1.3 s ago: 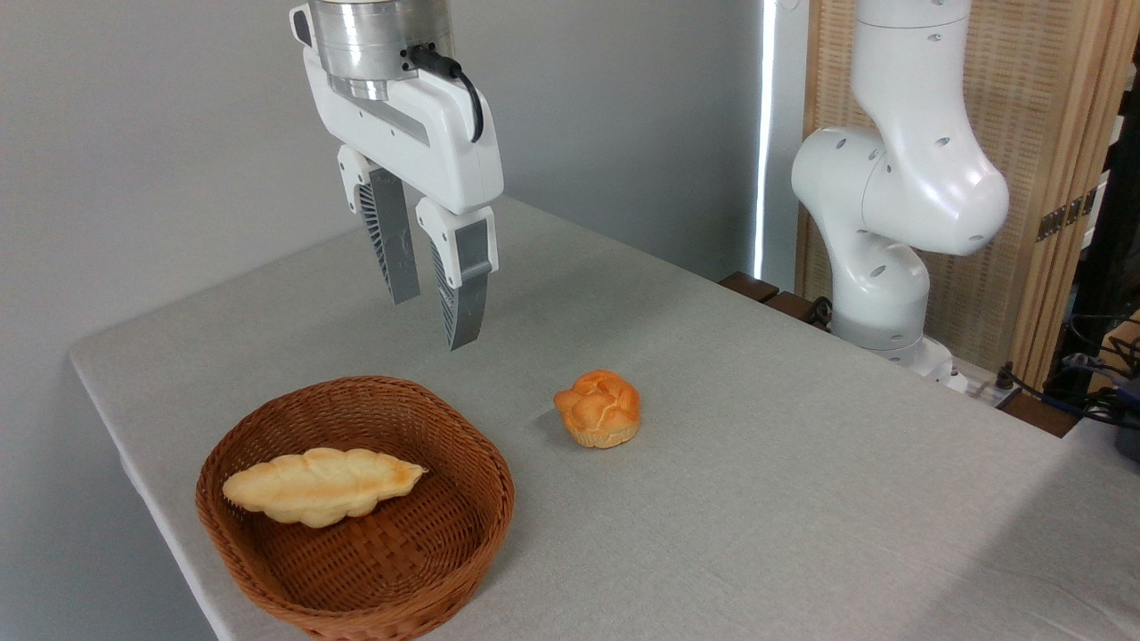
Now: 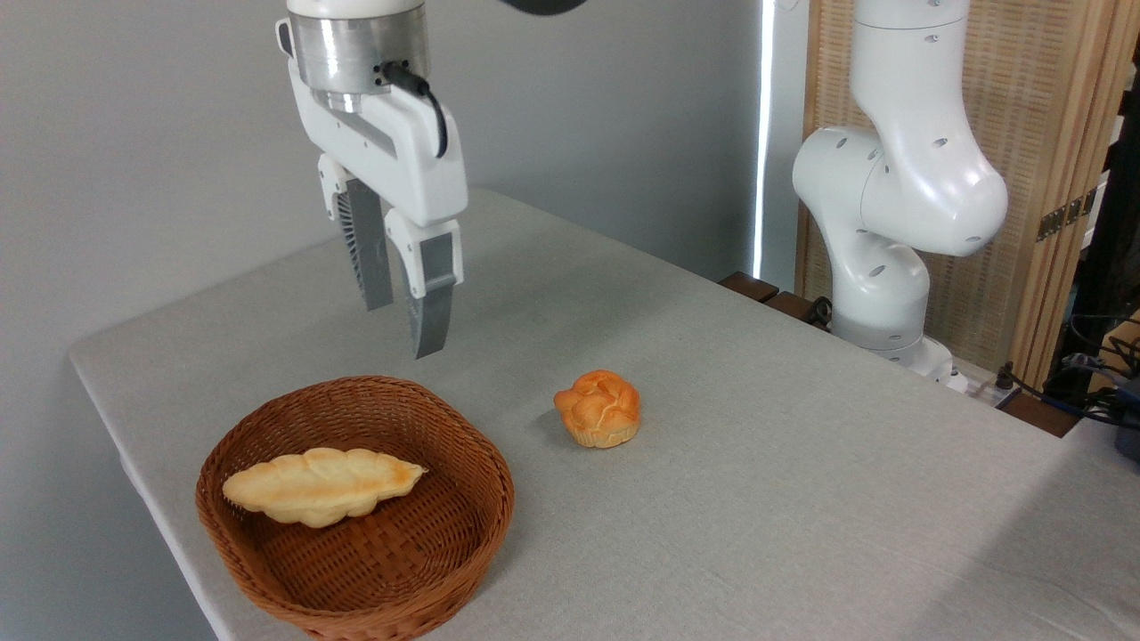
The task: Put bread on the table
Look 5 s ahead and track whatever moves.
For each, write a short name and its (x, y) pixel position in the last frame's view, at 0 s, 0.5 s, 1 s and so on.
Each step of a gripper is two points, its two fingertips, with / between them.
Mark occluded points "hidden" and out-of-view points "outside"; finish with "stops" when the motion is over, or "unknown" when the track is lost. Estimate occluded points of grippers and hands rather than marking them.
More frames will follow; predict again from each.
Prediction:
long pale yellow bread: (322, 484) (322, 484) (322, 484) (322, 484) (321, 490) (320, 489) (319, 488) (317, 484) (419, 405) (502, 349) (534, 335)
white gripper with grey fingers: (378, 306)/(427, 354) (343, 356)/(378, 409) (308, 406)/(328, 463) (338, 442)/(353, 495) (335, 470)/(346, 525) (333, 476)/(342, 518) (331, 483)/(338, 511) (333, 488)/(335, 500) (431, 402)/(441, 416) (510, 344)/(523, 356) (540, 332)/(550, 341)

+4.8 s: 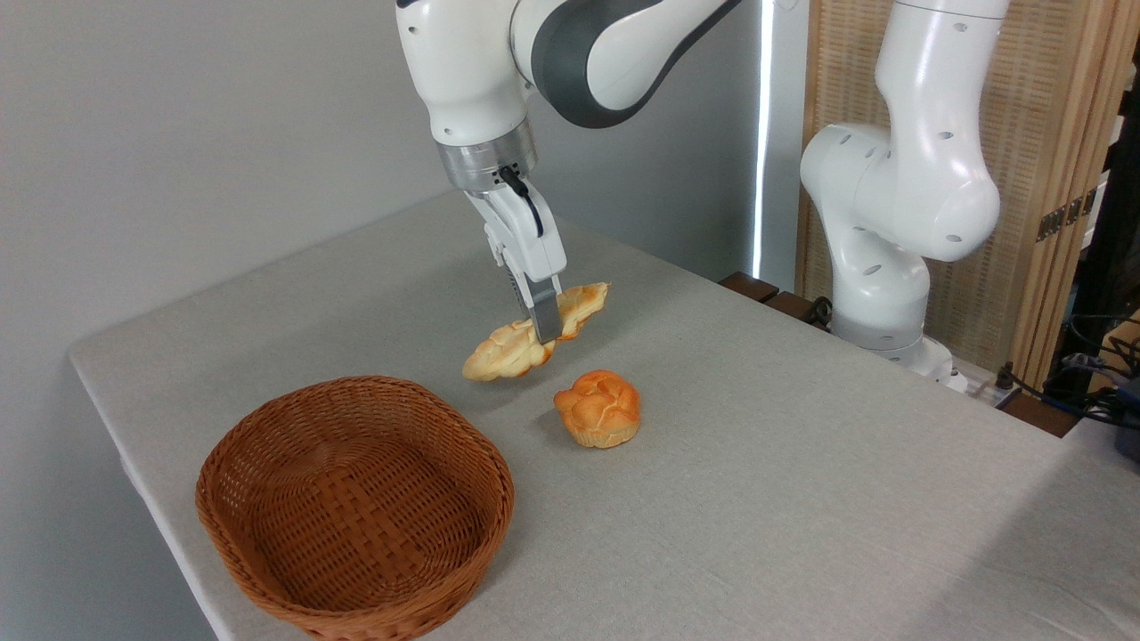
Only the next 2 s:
long pale yellow bread: (534, 335) (534, 335) (544, 349) (553, 364) (561, 376)
white gripper with grey fingers: (540, 333)/(550, 342) (540, 331)/(550, 340) (495, 310)/(525, 329) (451, 289)/(500, 318) (415, 272)/(479, 310)

